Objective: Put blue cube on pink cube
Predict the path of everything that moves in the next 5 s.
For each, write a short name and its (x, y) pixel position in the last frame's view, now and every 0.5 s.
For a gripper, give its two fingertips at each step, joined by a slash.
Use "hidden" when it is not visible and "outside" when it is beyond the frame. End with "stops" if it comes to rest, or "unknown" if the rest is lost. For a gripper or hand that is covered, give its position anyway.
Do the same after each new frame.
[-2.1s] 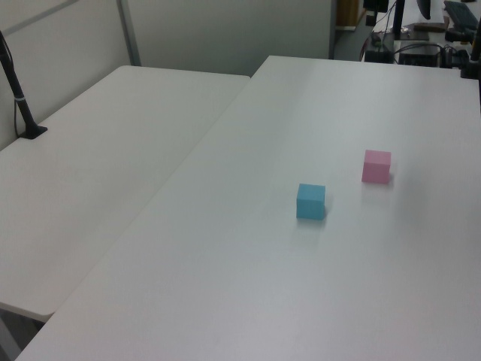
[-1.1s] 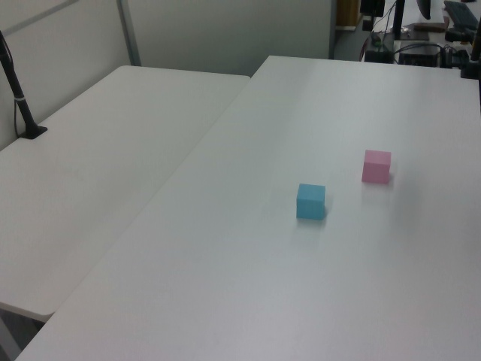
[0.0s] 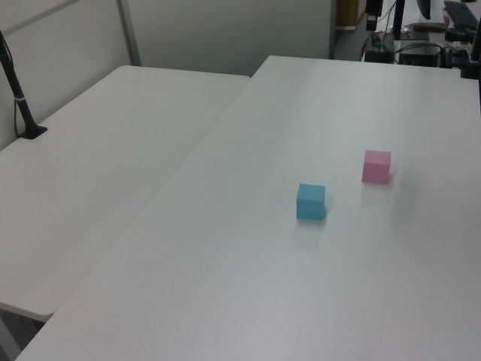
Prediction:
gripper: (377, 17)/(372, 31) (376, 20)/(373, 34) (375, 21)/(372, 34) (375, 22)/(370, 34) (375, 24)/(370, 35) (353, 56)/(347, 66) (335, 105)/(327, 118) (325, 142)/(318, 158) (326, 170)/(318, 192) (325, 180)/(317, 203) (323, 188)/(317, 208)

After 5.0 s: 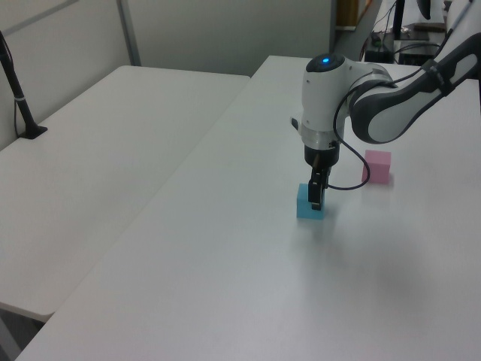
blue cube: (311, 202) (306, 197) (314, 170) (337, 119) (359, 106) (369, 130) (375, 142) (376, 142) (378, 144) (379, 146) (381, 147)
gripper: (323, 189)/(316, 209) (316, 191)/(311, 205) (324, 164)/(319, 176) (351, 104)/(345, 115) (371, 95)/(365, 107) (381, 123)/(376, 134) (385, 136)/(382, 148) (387, 133)/(383, 145) (388, 134)/(385, 146) (391, 136)/(388, 151) (397, 125)/(391, 147)

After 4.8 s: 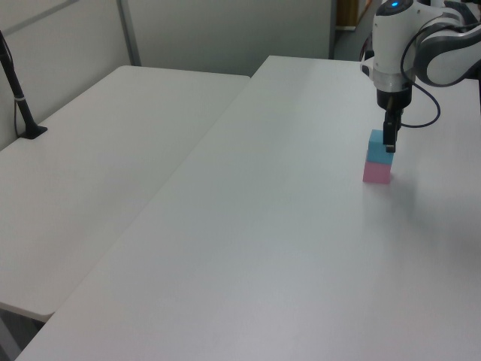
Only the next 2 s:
gripper: (396, 129)/(391, 151) (392, 90)/(382, 111) (388, 29)/(372, 39) (366, 24)/(350, 32) (363, 28)/(346, 36)

